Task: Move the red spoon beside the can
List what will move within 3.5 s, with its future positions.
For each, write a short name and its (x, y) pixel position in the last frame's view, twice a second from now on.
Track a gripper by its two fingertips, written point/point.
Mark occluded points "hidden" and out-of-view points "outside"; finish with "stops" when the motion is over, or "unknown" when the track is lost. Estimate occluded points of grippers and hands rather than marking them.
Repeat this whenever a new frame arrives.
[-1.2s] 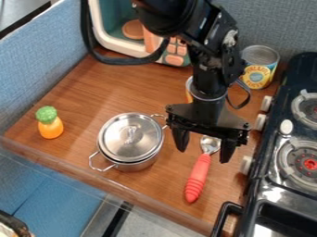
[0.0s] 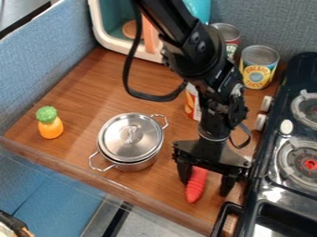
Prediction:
red-handled metal spoon: (202, 168) (212, 152) (223, 136) (234, 126) (214, 112) (194, 100) (202, 109) (210, 119)
orange and white labeled can: (205, 97) (205, 97) (205, 97) (205, 97) (191, 95) (176, 92) (173, 91) (170, 90)
black robot gripper: (186, 184)/(223, 195) (196, 168)/(227, 178) (207, 152)/(231, 160) (218, 143)/(239, 150) (199, 129)/(218, 135) (180, 117)/(197, 122) (187, 126)/(205, 132) (195, 135)/(212, 141)

